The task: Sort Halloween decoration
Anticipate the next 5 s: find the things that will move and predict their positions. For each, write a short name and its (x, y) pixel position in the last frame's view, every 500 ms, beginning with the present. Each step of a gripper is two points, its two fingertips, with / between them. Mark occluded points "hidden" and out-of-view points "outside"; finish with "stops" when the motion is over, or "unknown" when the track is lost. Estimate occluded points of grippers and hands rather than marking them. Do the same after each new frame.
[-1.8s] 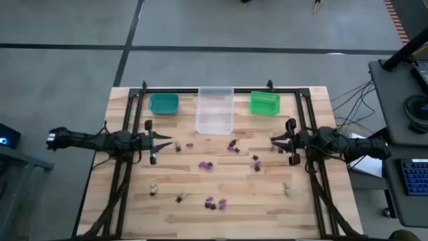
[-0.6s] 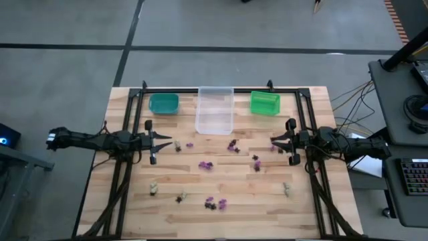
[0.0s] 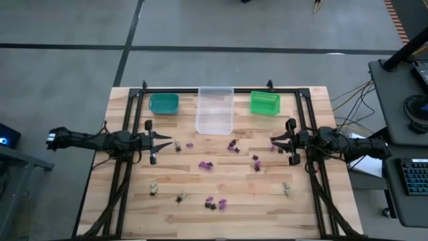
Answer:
robot's left gripper: (172, 139)/(173, 143) (172, 139)/(173, 143) (172, 139)/(173, 143) (172, 139)/(173, 143) (172, 139)/(173, 143) (172, 139)/(173, 143) (172, 139)/(173, 143) (172, 138)/(173, 142) (162, 125)/(161, 128) (169, 124)/(169, 127) (173, 123)/(174, 126)
robot's right gripper: (269, 144)/(269, 142) (269, 144)/(269, 142) (269, 144)/(269, 142) (269, 144)/(269, 142) (269, 144)/(269, 142) (269, 144)/(269, 142) (269, 144)/(269, 142) (269, 144)/(269, 142) (270, 139)/(270, 137) (264, 126)/(265, 124) (252, 125)/(254, 123)

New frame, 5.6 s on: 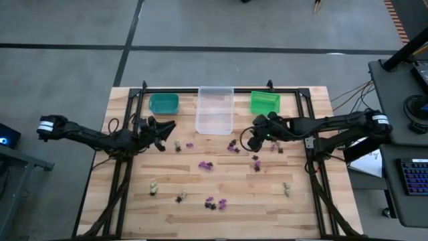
robot's left gripper: (175, 123)/(176, 125) (182, 122)/(183, 125) (189, 125)/(190, 127) (193, 122)/(195, 125) (195, 131)/(197, 134) (196, 136)/(197, 139) stops
robot's right gripper: (250, 131)/(252, 129) (249, 131)/(250, 129) (248, 130)/(249, 128) (235, 134)/(236, 132) (233, 142)/(234, 139) (233, 155)/(233, 152) (227, 154)/(228, 149) (228, 153)/(229, 146) (229, 152)/(230, 145) stops

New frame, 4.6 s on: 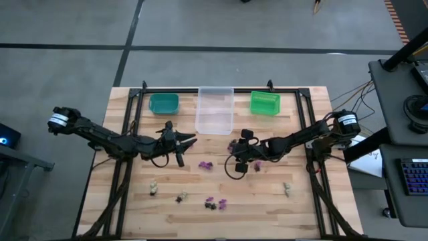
purple skull decoration: (231, 149) (231, 149) (231, 149) (231, 149) (230, 149) (227, 151) (221, 149) (212, 119) hidden hidden hidden
robot's left gripper: (196, 136)/(197, 139) (196, 136)/(197, 139) (195, 134)/(196, 137) (195, 133)/(196, 137) (195, 133)/(196, 137) (195, 133)/(196, 136) (195, 129)/(196, 132) (198, 130)/(199, 133) (193, 123)/(195, 127) (194, 124)/(196, 128) (191, 128)/(193, 131)
robot's right gripper: (231, 152)/(232, 146) (230, 153)/(232, 146) (228, 154)/(230, 148) (229, 151)/(231, 147) (229, 151)/(229, 151) (227, 153)/(227, 153) (220, 151)/(220, 151) (210, 120)/(210, 120) (213, 106)/(213, 106) (212, 106)/(213, 103) (221, 108)/(222, 104)

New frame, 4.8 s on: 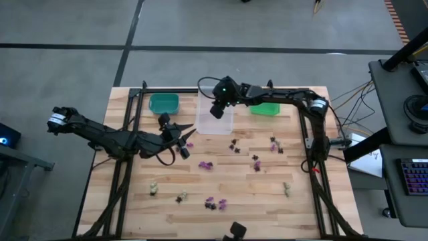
robot's left gripper: (193, 126)/(195, 129) (185, 132)/(187, 135) (178, 144)/(181, 146) (171, 141)/(174, 142) (170, 140)/(176, 142) (172, 140)/(179, 142) (174, 140)/(181, 142) (175, 141)/(180, 142) (175, 141)/(178, 142) (174, 140)/(176, 141) (174, 132)/(177, 133)
robot's right gripper: (213, 102)/(215, 99) (227, 121)/(228, 118) (229, 128)/(230, 125) (229, 128)/(230, 126) (229, 128)/(230, 126) (234, 129)/(234, 127) (234, 129)/(234, 127) (234, 129)/(234, 127) (234, 129)/(234, 127) (234, 129)/(235, 127) (239, 134)/(239, 132)

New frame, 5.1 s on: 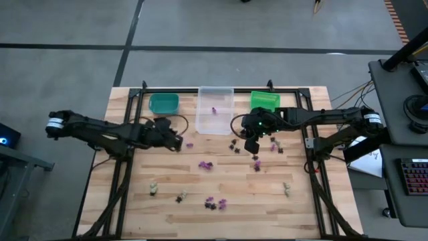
robot's left gripper: (173, 129)/(176, 130) (164, 112)/(167, 113) (159, 103)/(162, 104) (165, 101)/(168, 102) (165, 102)/(168, 104) (165, 103)/(170, 106) (177, 107)/(181, 112) (192, 131)/(194, 137) (193, 130)/(196, 137) (192, 130)/(195, 136) (199, 134)/(201, 141)
robot's right gripper: (240, 136)/(241, 134) (242, 143)/(243, 141) (241, 142)/(241, 140) (241, 142)/(241, 140) (241, 142)/(241, 140) (243, 145)/(244, 144) (249, 155)/(250, 154) (271, 150)/(273, 149) (273, 146)/(275, 145) (277, 153)/(278, 150) (248, 155)/(248, 152)

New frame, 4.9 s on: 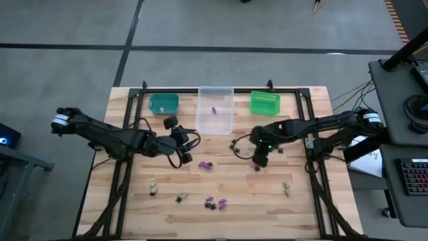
black toy spider: (237, 151) (237, 151) (237, 151) (237, 151) (237, 151) (237, 151) (237, 151) (237, 151) (235, 149) (238, 131) (252, 109)
robot's left gripper: (196, 131)/(199, 138) (208, 143)/(210, 150) (224, 150)/(225, 157) (227, 146)/(229, 152) (227, 143)/(228, 147) (227, 143)/(228, 147) (225, 146)/(226, 150) (218, 141)/(218, 145) (215, 142)/(215, 146) (214, 143)/(214, 147) (201, 128)/(203, 132)
robot's right gripper: (253, 154)/(254, 151) (241, 154)/(241, 152) (241, 151)/(241, 150) (242, 151)/(242, 150) (239, 152)/(240, 146) (238, 153)/(239, 148) (237, 153)/(238, 150) (237, 152)/(237, 150) (235, 152)/(235, 150) (236, 139)/(236, 136) (251, 103)/(253, 102)

